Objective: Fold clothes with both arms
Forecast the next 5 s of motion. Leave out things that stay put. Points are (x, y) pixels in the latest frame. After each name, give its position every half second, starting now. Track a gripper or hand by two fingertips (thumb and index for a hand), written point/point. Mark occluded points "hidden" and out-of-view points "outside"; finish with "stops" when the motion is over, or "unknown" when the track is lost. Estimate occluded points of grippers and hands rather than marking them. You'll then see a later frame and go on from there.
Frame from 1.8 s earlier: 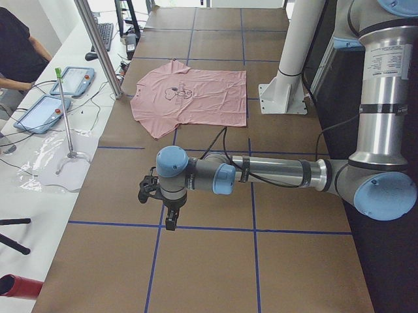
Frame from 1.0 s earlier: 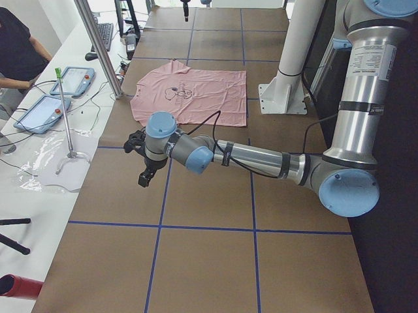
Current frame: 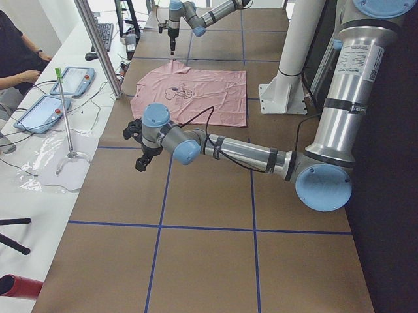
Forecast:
human hand on the left: (40, 72)/(39, 78) (36, 81)/(34, 85) (34, 84)/(32, 88) (40, 73)/(40, 77) (48, 59)/(50, 62) (56, 45)/(60, 48) stops
human hand on the right: (50, 57)/(52, 61) (51, 58)/(52, 62) (53, 56)/(54, 59) (53, 53)/(55, 57) (54, 51)/(57, 55) stops
robot's left gripper: (144, 169)/(157, 154) (144, 169)/(157, 154) (144, 169)/(158, 154) (144, 169)/(158, 154) (144, 169)/(158, 154) (144, 169)/(158, 154) (145, 169)/(158, 154) (144, 169)/(158, 154) (147, 153)/(157, 138) (157, 134)/(161, 119) (155, 138)/(157, 126)
robot's right gripper: (173, 57)/(172, 51) (173, 62)/(172, 56) (175, 64)/(174, 58) (175, 64)/(174, 60) (173, 63)/(173, 62) (170, 63)/(170, 63) (168, 75)/(168, 75) (166, 82)/(166, 80) (169, 82)/(169, 75) (179, 67)/(181, 59) (180, 58)/(182, 51)

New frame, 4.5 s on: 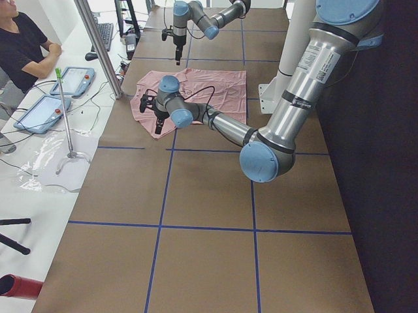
human hand on the right: (56, 48)/(59, 53) (56, 48)/(59, 53) (56, 48)/(59, 53) (56, 48)/(59, 53) (56, 48)/(59, 52) (55, 48)/(59, 53) (55, 49)/(59, 53) (55, 48)/(60, 52) (56, 46)/(60, 50) (57, 45)/(62, 47) (58, 43)/(63, 45)
robot's left gripper: (158, 134)/(161, 119) (155, 139)/(157, 126) (156, 142)/(158, 131) (156, 140)/(158, 133) (156, 134)/(156, 134) (156, 116)/(156, 116) (162, 97)/(162, 97) (167, 99)/(166, 96) (172, 96)/(171, 83) (187, 95)/(187, 81) (197, 96)/(197, 82)
robot's right gripper: (179, 66)/(181, 59) (180, 58)/(182, 51) (180, 57)/(182, 50) (180, 57)/(182, 50) (181, 57)/(182, 50) (181, 57)/(183, 51) (182, 58)/(183, 51) (182, 58)/(183, 52) (182, 58)/(184, 52) (195, 60)/(197, 55) (213, 63)/(217, 57)

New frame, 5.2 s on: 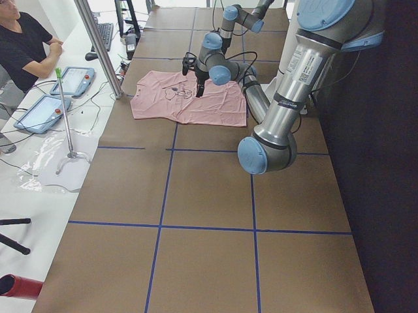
human hand on the right: (58, 42)/(63, 44) (58, 42)/(63, 44) (58, 44)/(63, 46) (57, 46)/(62, 49) stops
robot's left gripper: (197, 97)/(198, 83) (199, 92)/(200, 78) (199, 91)/(200, 77) (199, 90)/(201, 76) (199, 90)/(201, 76) (199, 90)/(201, 76) (199, 91)/(201, 76) (205, 98)/(205, 85) (226, 116)/(222, 104) (242, 123)/(236, 112) (247, 127)/(240, 117)
robot's right gripper: (219, 66)/(223, 60) (234, 73)/(236, 67) (240, 77)/(242, 70) (242, 76)/(244, 69) (243, 76)/(245, 70) (244, 76)/(245, 72) (244, 74)/(244, 74) (243, 71)/(243, 71) (237, 66)/(237, 66) stops

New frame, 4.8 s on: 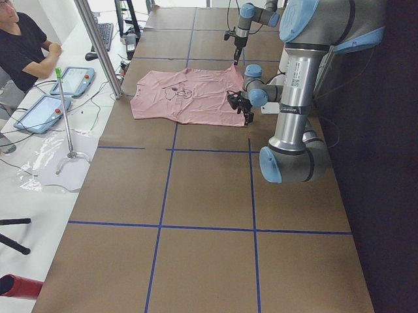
pink t-shirt: (189, 96) (189, 96) (189, 96) (189, 96) (189, 96) (190, 95) (200, 94) (202, 94) (202, 96) (200, 97) (195, 97)
human hand on the left: (57, 44)/(61, 47) (60, 43)/(64, 46) (63, 42)/(68, 45) (69, 49)/(75, 51) (72, 50)/(78, 51) (73, 48)/(79, 49) (72, 48)/(78, 49) (71, 49)/(77, 50) (70, 49)/(76, 51) stops
human hand on the right: (56, 48)/(60, 52) (58, 49)/(62, 52) (60, 51)/(65, 53) (73, 48)/(78, 51) stops
robot's left gripper: (245, 125)/(239, 115) (247, 128)/(241, 118) (247, 129)/(241, 120) (246, 128)/(242, 121) (244, 124)/(244, 123) (244, 119)/(244, 119) (254, 106)/(254, 106) (271, 98)/(271, 97) (261, 97)/(261, 97) (231, 99)/(231, 99) (203, 103)/(203, 103)
robot's right gripper: (236, 66)/(236, 66) (236, 66)/(236, 66) (235, 65)/(236, 65) (235, 65)/(235, 65) (235, 65)/(235, 65) (236, 64)/(236, 64) (244, 56)/(244, 56) (260, 50)/(260, 50) (249, 50)/(250, 50) (222, 52)/(222, 52) (196, 55)/(196, 55)

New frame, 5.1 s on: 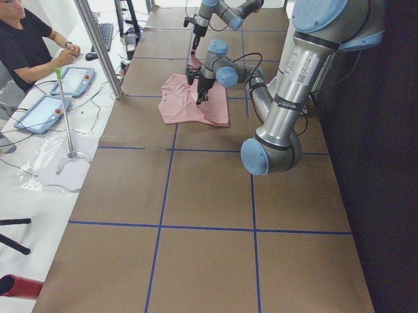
robot's left gripper: (199, 104)/(199, 104) (175, 118)/(175, 117) (170, 122)/(170, 122) (169, 118)/(169, 118) (169, 119)/(168, 113) (170, 119)/(169, 106) (175, 108)/(173, 95) (180, 106)/(177, 93) stops
robot's right gripper: (193, 56)/(193, 56) (177, 59)/(177, 59) (170, 63)/(170, 63) (168, 64)/(168, 64) (169, 65)/(169, 64) (173, 65)/(176, 59) (195, 64)/(198, 58) (209, 71)/(211, 64) (213, 75)/(215, 67) stops

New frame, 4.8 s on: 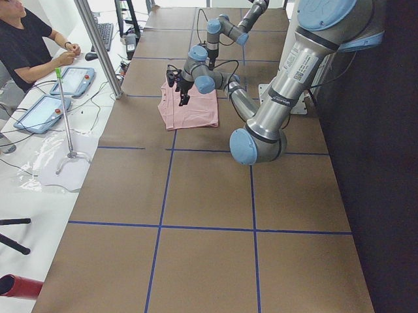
pink t-shirt: (189, 100) (191, 98) (193, 97) (195, 95) (207, 90) (219, 85) stops
robot's left gripper: (180, 106)/(177, 93) (180, 106)/(177, 93) (180, 105)/(177, 92) (181, 103)/(178, 89) (181, 103)/(178, 90) (184, 101)/(181, 88) (209, 104)/(202, 93) (227, 113)/(218, 104) (231, 116)/(224, 108) (230, 116)/(224, 110) (226, 114)/(226, 114)
robot's right gripper: (212, 76)/(214, 69) (212, 75)/(212, 72) (212, 73)/(212, 73) (221, 67)/(221, 67) (247, 65)/(247, 65) (259, 68)/(259, 64) (241, 62)/(243, 56) (225, 52)/(229, 48) stops

